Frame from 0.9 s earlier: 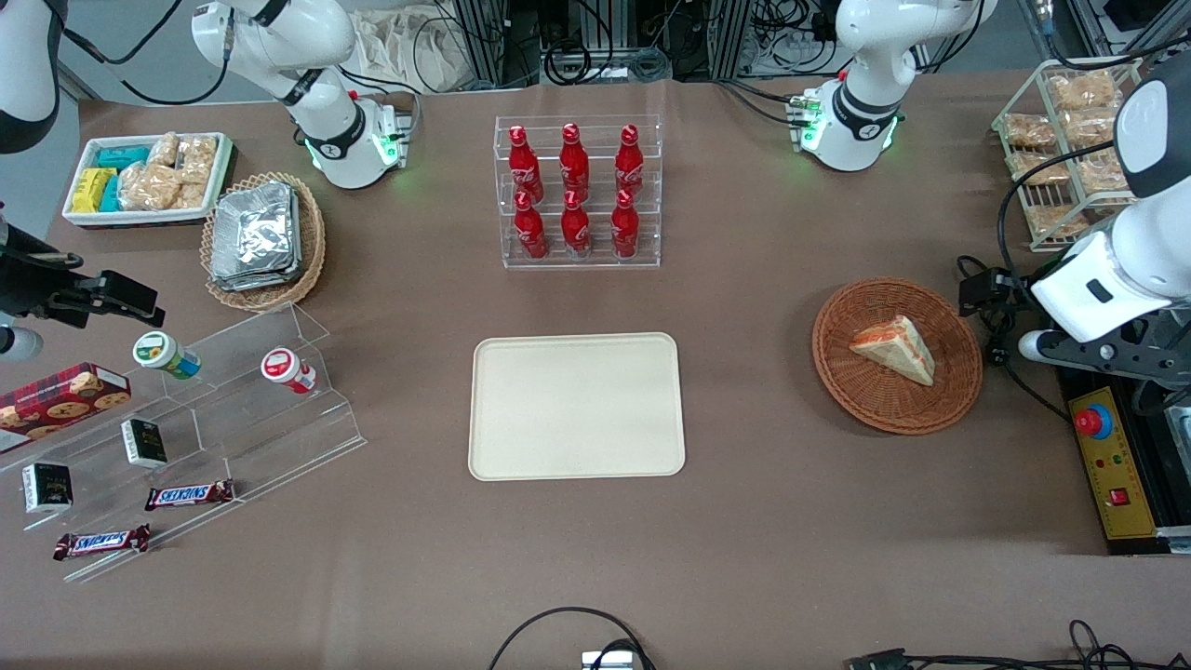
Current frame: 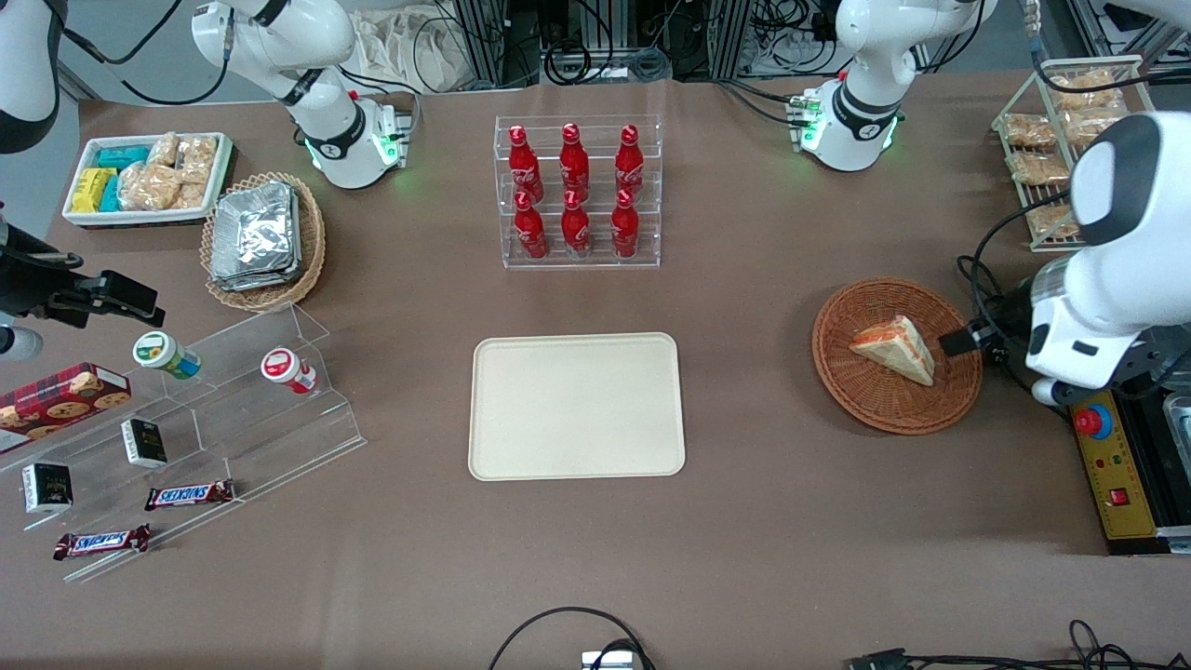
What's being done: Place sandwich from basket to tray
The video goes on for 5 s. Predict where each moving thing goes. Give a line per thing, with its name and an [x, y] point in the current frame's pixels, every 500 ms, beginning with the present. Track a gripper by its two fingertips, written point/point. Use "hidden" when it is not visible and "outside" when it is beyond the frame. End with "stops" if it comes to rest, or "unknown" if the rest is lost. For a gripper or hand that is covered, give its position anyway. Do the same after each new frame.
triangular sandwich: [897, 348] [897, 348] [897, 348] [897, 348] [897, 348] [898, 350] [900, 357] [891, 362] [718, 379] [661, 398] [660, 398]
right gripper: [996, 331]/[996, 365] [969, 334]/[966, 364] [943, 336]/[937, 364] [917, 339]/[908, 363] [910, 340]/[898, 365] [906, 342]/[893, 366] [911, 345]/[899, 366] [903, 350]/[892, 369] [713, 379]/[735, 379] [649, 400]/[672, 400] [649, 400]/[673, 400]

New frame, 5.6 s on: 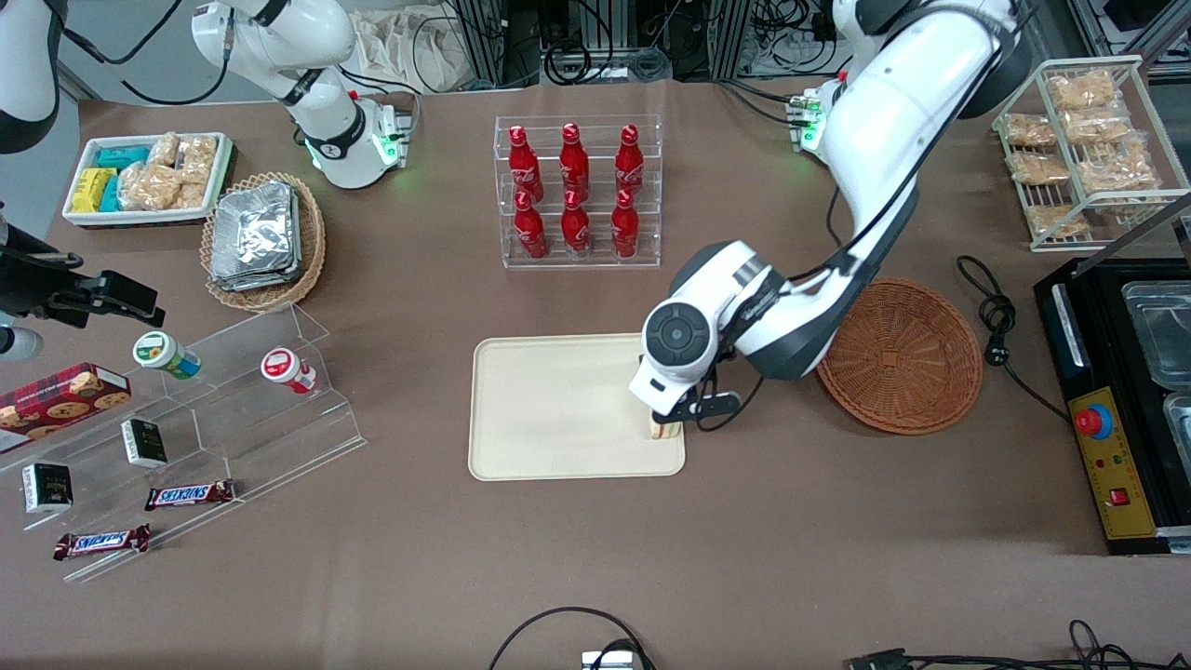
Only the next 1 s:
right gripper: [648, 400]/[674, 400] [769, 360]/[799, 363] [891, 320]/[925, 326]

